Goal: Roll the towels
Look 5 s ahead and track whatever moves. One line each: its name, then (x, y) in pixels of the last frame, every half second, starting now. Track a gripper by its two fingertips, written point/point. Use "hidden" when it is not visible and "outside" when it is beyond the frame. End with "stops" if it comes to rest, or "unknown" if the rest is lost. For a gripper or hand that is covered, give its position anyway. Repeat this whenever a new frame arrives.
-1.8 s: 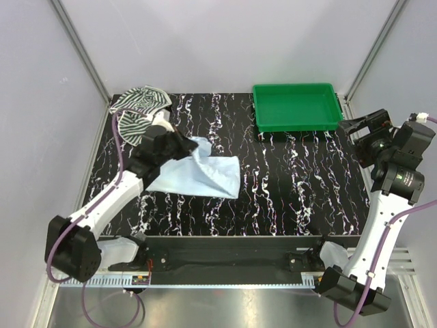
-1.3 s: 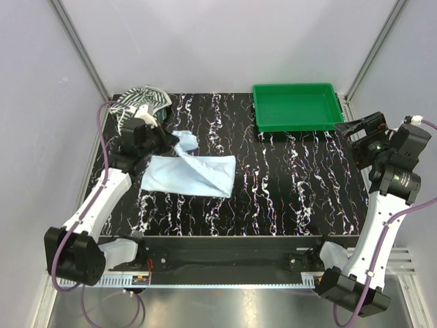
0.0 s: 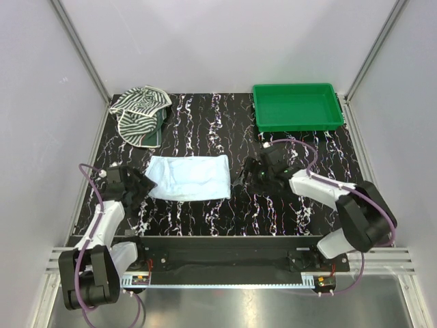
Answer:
light blue towel: (189, 178) (189, 178) (194, 177) (197, 173) (198, 173) (196, 176) (192, 177) (190, 177) (190, 177) (190, 176) (194, 169)
robot's left gripper: (144, 198)/(155, 184) (145, 193)/(152, 184) (148, 181)/(149, 181) (173, 143)/(173, 143) (158, 160)/(158, 159) (154, 178)/(163, 169) (146, 189)/(160, 175) (144, 199)/(158, 183) (143, 197)/(154, 184) (150, 187)/(150, 187) (151, 182)/(151, 182)
robot's right gripper: (235, 185)/(250, 191) (225, 189)/(231, 191) (230, 192)/(231, 193) (236, 196)/(237, 196) (235, 194)/(240, 196) (233, 192)/(241, 195) (233, 191)/(240, 195) (232, 191)/(240, 195) (231, 192)/(238, 195) (225, 192)/(232, 196) (230, 192)/(230, 192)

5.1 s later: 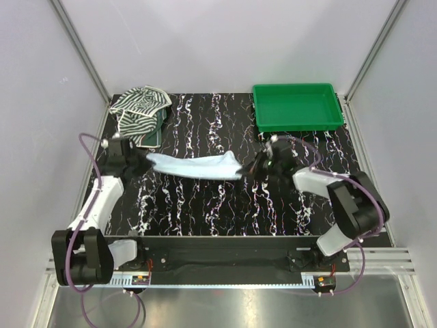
light blue towel: (196, 167) (212, 135) (212, 176) (204, 189) (202, 189) (202, 189) (202, 189) (200, 190) stops
robot's left gripper: (152, 164)/(152, 163) (170, 134)/(170, 134) (173, 190)/(174, 190) (156, 189)/(169, 181) (212, 183)/(225, 187) (239, 201)/(251, 208) (237, 208)/(247, 214) (238, 211)/(238, 211) (229, 218)/(229, 218) stops
robot's right gripper: (238, 173)/(238, 173) (255, 138)/(255, 138) (259, 198)/(259, 198) (260, 202)/(275, 212) (288, 163)/(305, 175) (295, 170)/(313, 183) (295, 174)/(312, 187) (293, 174)/(310, 187) (270, 187)/(283, 197) (246, 193)/(261, 200) (237, 191)/(251, 196)

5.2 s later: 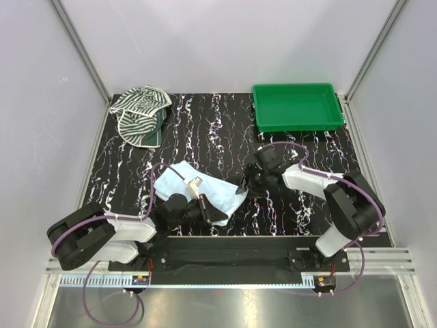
robot's left gripper: (227, 216)/(227, 216) (221, 215)/(221, 215) (211, 216)/(211, 216) (211, 216)/(211, 216) (211, 215)/(211, 215) (211, 215)/(211, 215) (206, 214)/(211, 210) (191, 190)/(200, 189) (221, 205)/(231, 210) (211, 211)/(222, 216) (211, 211)/(217, 214)
robot's right gripper: (237, 193)/(246, 196) (235, 182)/(246, 184) (241, 165)/(244, 165) (224, 193)/(224, 193) (220, 196)/(220, 196) stops

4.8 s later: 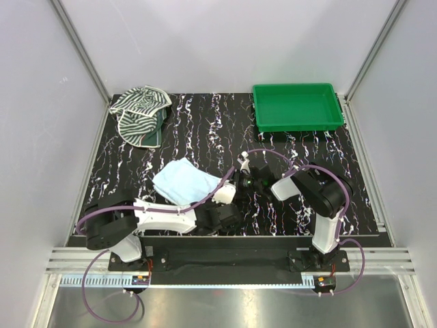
light blue towel: (193, 190) (197, 190) (208, 192) (214, 194) (212, 195) (211, 194) (208, 192) (205, 190) stops
robot's left gripper: (210, 211)/(219, 215) (212, 212)/(214, 212) (227, 215)/(229, 216) (232, 214)/(233, 214) (224, 212)/(225, 211) (221, 212)/(222, 210) (216, 209)/(218, 207) (200, 190)/(206, 189) (214, 203)/(224, 209) (209, 206)/(218, 212) (208, 209)/(220, 216)
robot's right gripper: (219, 195)/(219, 195) (225, 193)/(225, 193) (262, 151)/(271, 155) (264, 176)/(270, 179) (238, 186)/(241, 188) (226, 189)/(229, 191) (222, 190)/(224, 191) (220, 189)/(221, 190) stops

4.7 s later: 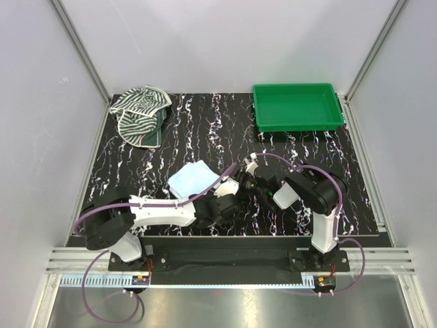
light blue towel: (203, 190) (203, 190) (203, 190) (222, 196) (233, 198) (236, 198) (235, 197) (233, 195) (228, 194) stops
robot's left gripper: (209, 207)/(219, 213) (208, 209)/(219, 215) (209, 210)/(214, 212) (226, 217)/(231, 219) (247, 213)/(250, 213) (244, 213)/(246, 211) (242, 210)/(244, 209) (235, 210)/(241, 206) (230, 185)/(243, 188) (228, 198)/(243, 209) (225, 204)/(238, 214)
robot's right gripper: (218, 189)/(219, 190) (217, 189)/(219, 190) (218, 186)/(223, 188) (268, 149)/(282, 158) (273, 169)/(286, 176) (258, 188)/(262, 192) (248, 189)/(251, 193) (242, 189)/(245, 192) (236, 187)/(239, 190) stops

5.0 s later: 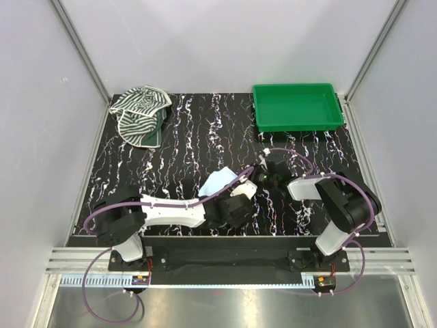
light blue towel: (225, 193) (228, 193) (234, 191) (237, 195) (230, 198) (227, 197) (224, 194) (222, 191) stops
robot's left gripper: (225, 204)/(238, 214) (231, 210)/(235, 213) (236, 210)/(240, 212) (237, 213)/(240, 214) (233, 217)/(234, 216) (230, 217)/(232, 214) (226, 209)/(231, 206) (197, 199)/(208, 198) (215, 193)/(230, 204) (215, 192)/(228, 204) (209, 183)/(224, 194)
robot's right gripper: (233, 186)/(236, 189) (234, 187)/(238, 190) (244, 172)/(259, 179) (255, 174)/(268, 180) (237, 183)/(245, 188) (228, 185)/(233, 189) (229, 183)/(234, 187) (226, 183)/(232, 187) (225, 183)/(231, 187) (224, 182)/(230, 186) (222, 181)/(228, 185)

